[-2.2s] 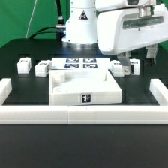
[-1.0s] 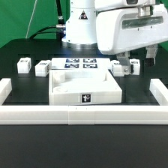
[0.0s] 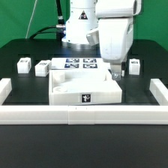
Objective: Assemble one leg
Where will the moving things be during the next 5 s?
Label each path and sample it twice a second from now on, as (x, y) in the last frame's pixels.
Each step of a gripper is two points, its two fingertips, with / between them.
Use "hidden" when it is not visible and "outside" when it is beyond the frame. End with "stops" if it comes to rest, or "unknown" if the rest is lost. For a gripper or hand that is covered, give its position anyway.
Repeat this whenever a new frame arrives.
white square tabletop: (85, 87) (85, 87) (85, 87) (85, 87) (85, 87) (85, 87) (84, 87) (83, 87) (85, 87) (98, 88) (118, 90)
gripper: (118, 78)/(119, 71) (121, 74)/(113, 68) (117, 74)/(110, 69) (97, 70)/(93, 63) (96, 71)/(92, 64) (86, 79)/(84, 70) (85, 81)/(83, 74) (84, 78)/(84, 77) (84, 78)/(84, 77) (97, 78)/(97, 78) (118, 81)/(118, 80)

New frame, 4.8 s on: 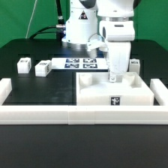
white square tabletop: (113, 89) (124, 91) (125, 91) (124, 93) stops
gripper: (110, 80)/(110, 79) (121, 81)/(121, 81) (122, 82)/(122, 81) (122, 85)/(122, 84) (122, 86)/(121, 83) (124, 89)/(120, 80) (124, 87)/(120, 78) (125, 70)/(122, 63) (120, 70)/(126, 63) (121, 65)/(140, 61) (120, 64)/(144, 62)

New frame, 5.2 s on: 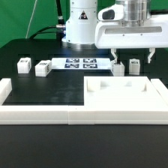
white table leg with tags: (134, 66) (134, 66) (134, 66) (134, 66) (134, 66) (134, 66) (134, 66) (135, 67) (137, 67) (137, 65) (138, 60)
gripper: (121, 63)/(145, 63) (124, 63)/(147, 63) (127, 61)/(150, 61) (124, 60)/(146, 60) (123, 57)/(145, 58) (126, 59)/(148, 60) (130, 63)/(151, 64) (127, 64)/(149, 65) (133, 64)/(143, 65) (133, 64)/(142, 64) (132, 48)/(142, 48)

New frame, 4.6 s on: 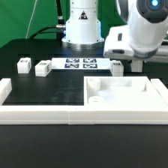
white table leg with tags: (137, 64) (138, 59) (139, 55) (143, 48) (146, 45) (143, 47) (140, 47) (145, 53) (145, 53) (149, 56) (157, 67)
gripper: (132, 60)/(142, 61) (132, 48)/(142, 49) (136, 52)/(146, 52) (136, 47)/(147, 46) (143, 42)/(154, 41) (136, 45)/(147, 44) (134, 45)/(145, 44) (136, 51)/(148, 49) (138, 52)/(150, 50) (138, 53)/(151, 52) (150, 63)/(163, 62)

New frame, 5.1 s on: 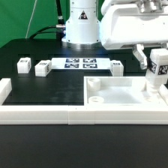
white table leg with tags: (158, 70) (157, 76) (157, 78) (156, 82) stops
gripper: (150, 66)/(163, 65) (150, 73)/(162, 72) (149, 75)/(162, 74) (147, 81)/(160, 80) (142, 83)/(164, 81) (139, 83)/(166, 81) (143, 69)/outside (137, 76)/(166, 72) (141, 73)/outside (142, 76)/outside (149, 75)/(166, 71)

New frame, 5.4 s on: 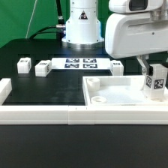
gripper: (151, 74)/(165, 72) (149, 73)/(165, 73) (149, 73)/(162, 75) (150, 72)/(164, 76) (144, 73)/outside (142, 75)/outside (143, 77)/outside (151, 76)/(164, 74) (150, 75)/(166, 76) (152, 75)/(165, 78) (152, 74)/(164, 79)

